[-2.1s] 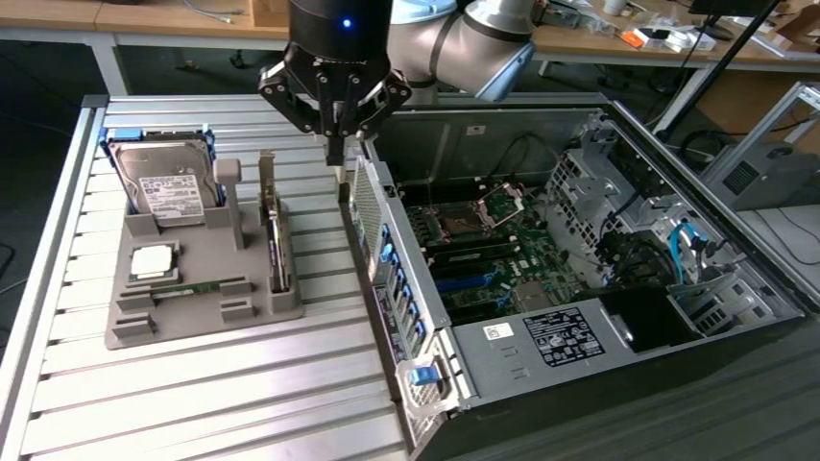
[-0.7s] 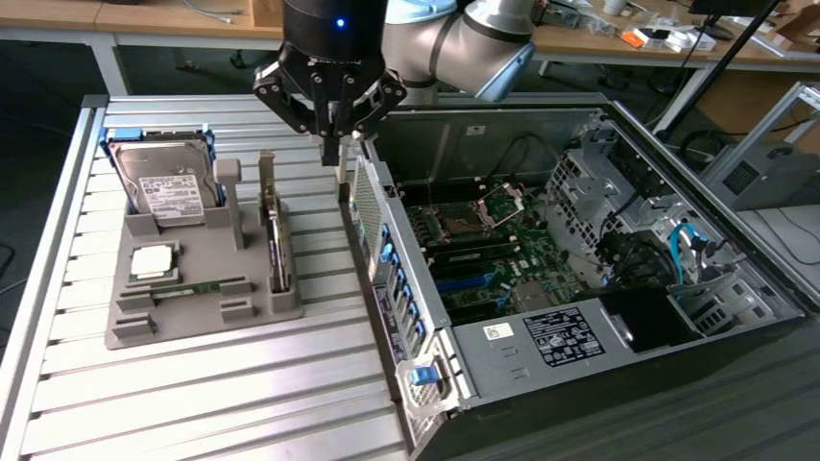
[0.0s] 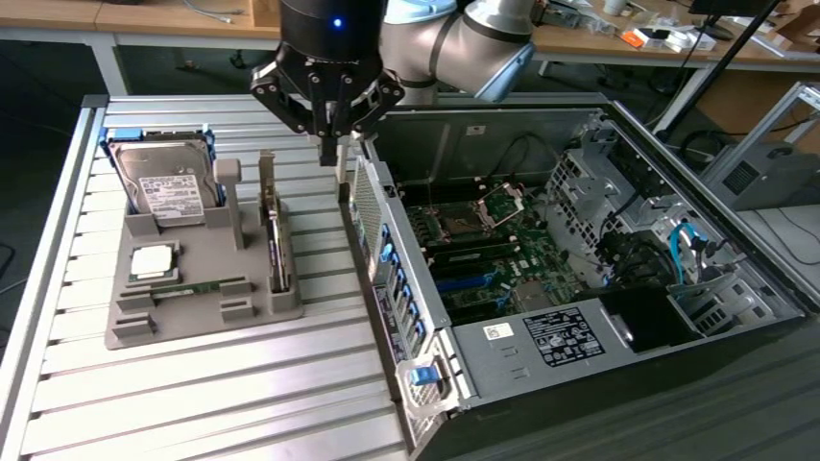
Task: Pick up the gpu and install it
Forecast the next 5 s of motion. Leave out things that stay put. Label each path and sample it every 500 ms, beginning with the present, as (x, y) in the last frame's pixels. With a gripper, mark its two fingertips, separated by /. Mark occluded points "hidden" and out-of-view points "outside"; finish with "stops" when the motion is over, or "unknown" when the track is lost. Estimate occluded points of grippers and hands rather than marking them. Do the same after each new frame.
gripper: (328, 158)/(327, 158) (326, 158)/(325, 159) (320, 159)/(319, 159) (313, 159)/(312, 159) (307, 160)/(306, 160) (305, 160)/(304, 160) (303, 160)/(303, 160) (301, 160)/(300, 160) stops

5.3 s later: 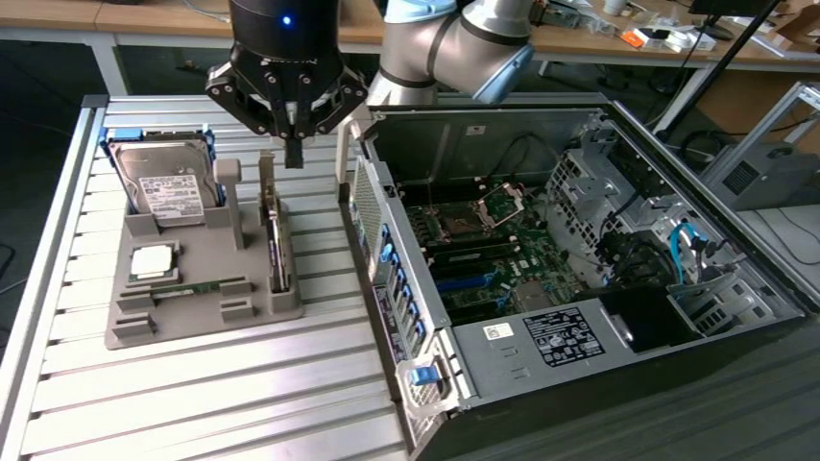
gripper: (294, 160)/(293, 160) (291, 161)/(291, 161) (291, 161)/(290, 161) (291, 161)/(290, 161) (295, 161)/(287, 161) (308, 160)/(273, 160) (311, 159)/(270, 160) stops

